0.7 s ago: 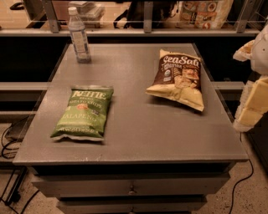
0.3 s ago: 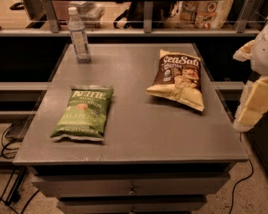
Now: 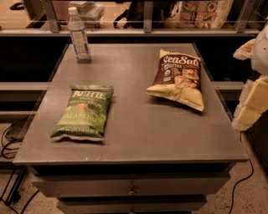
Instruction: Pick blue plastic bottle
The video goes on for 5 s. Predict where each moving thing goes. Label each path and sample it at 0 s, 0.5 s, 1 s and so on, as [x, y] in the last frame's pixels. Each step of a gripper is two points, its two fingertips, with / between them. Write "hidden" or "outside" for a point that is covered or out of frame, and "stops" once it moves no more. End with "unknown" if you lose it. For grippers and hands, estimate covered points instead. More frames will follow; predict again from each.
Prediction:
robot gripper: [238, 126]/[235, 56] [221, 122]/[224, 54] [197, 113]/[203, 49] [177, 106]/[186, 45] [166, 102]/[180, 44] [148, 94]/[168, 43] [129, 85]/[152, 43] [113, 77]/[138, 40] [107, 73]/[133, 38] [101, 70]/[126, 37] [89, 64]/[113, 36]

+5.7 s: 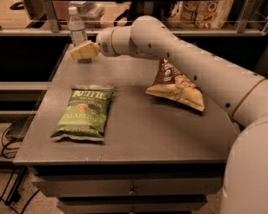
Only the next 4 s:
clear plastic water bottle: [79, 36] [79, 36] [79, 36] [79, 36] [79, 36] [78, 36] [78, 34] [78, 21] [78, 3]
robot gripper: [72, 55]/[95, 33] [67, 50]/[89, 30] [64, 51]/[85, 31] [62, 52]/[82, 32] [60, 49]/[80, 32] [62, 44]/[77, 32] [67, 40]/[76, 33] [67, 27]/[76, 20] [66, 8]/[76, 2]

